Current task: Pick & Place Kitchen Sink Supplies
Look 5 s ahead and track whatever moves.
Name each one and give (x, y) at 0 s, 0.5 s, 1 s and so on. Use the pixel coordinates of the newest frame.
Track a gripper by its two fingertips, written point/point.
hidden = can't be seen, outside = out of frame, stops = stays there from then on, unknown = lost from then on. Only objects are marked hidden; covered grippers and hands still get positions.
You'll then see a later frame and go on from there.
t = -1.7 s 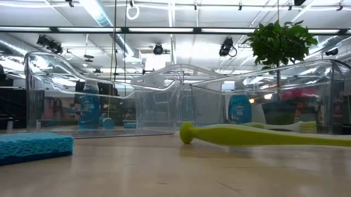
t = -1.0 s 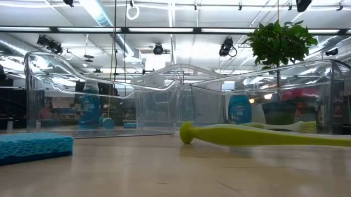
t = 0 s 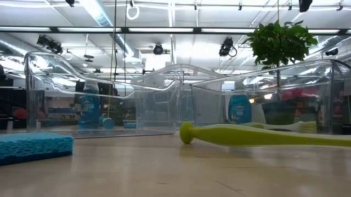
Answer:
robot's right gripper: outside outside outside outside outside (286, 21)/(284, 25) (289, 42)/(284, 45) (287, 74)/(283, 76) (284, 90)/(281, 91) (280, 96)/(279, 97) (268, 91)/(268, 94)

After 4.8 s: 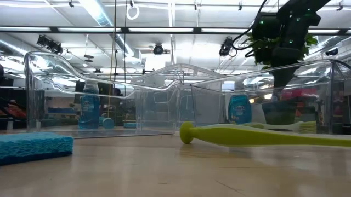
green and white dish brush: (280, 127) (280, 127) (280, 127) (280, 127) (280, 127) (280, 127) (280, 127) (282, 124) (284, 112) (285, 100) (282, 79)
robot's right gripper: (273, 93)/(274, 95) (267, 95)/(265, 97) (270, 110)/(267, 111) (276, 119)/(272, 118) (283, 128)/(278, 126) (284, 132)/(280, 129) (284, 131)/(282, 130) (283, 130)/(282, 130) (282, 120)/(281, 120) (289, 105)/(288, 105) (289, 81)/(288, 81)

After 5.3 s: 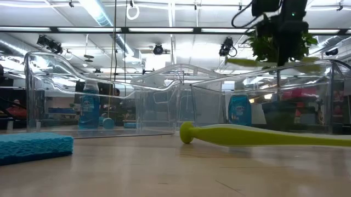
green and white dish brush: (277, 65) (267, 33) (252, 19) (238, 6) (221, 19) (209, 38) (202, 48) (198, 57) (200, 62) (201, 66) (201, 66)
robot's right gripper: (279, 67)/(278, 67) (264, 36)/(264, 37) (249, 12)/(249, 14) (232, 7)/(232, 9) (216, 23)/(217, 25) (206, 42)/(207, 43) (195, 51)/(197, 52) (198, 63)/(199, 64) (199, 69)/(200, 70) stops

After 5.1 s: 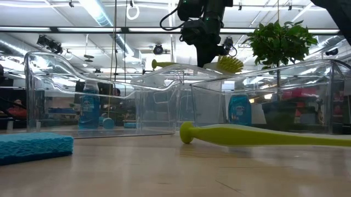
green and white dish brush: (201, 66) (197, 84) (192, 96) stops
robot's right gripper: (200, 69)/(202, 70) (199, 69)/(202, 70) (198, 68)/(201, 70) (203, 58)/(205, 61) (229, 30)/(230, 34) (242, 23)/(243, 27) (242, 23)/(243, 26) (236, 21)/(237, 24) outside outside outside

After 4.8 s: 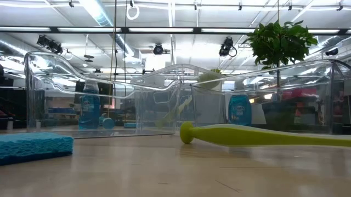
robot's right gripper: outside outside (244, 7)/(245, 12) (249, 39)/(251, 42) (255, 67)/(258, 69) (255, 80)/(262, 85) (251, 82)/(261, 88) (244, 68)/(253, 75) (236, 69)/(244, 74) (233, 82)/(241, 86) (234, 85)/(242, 87)

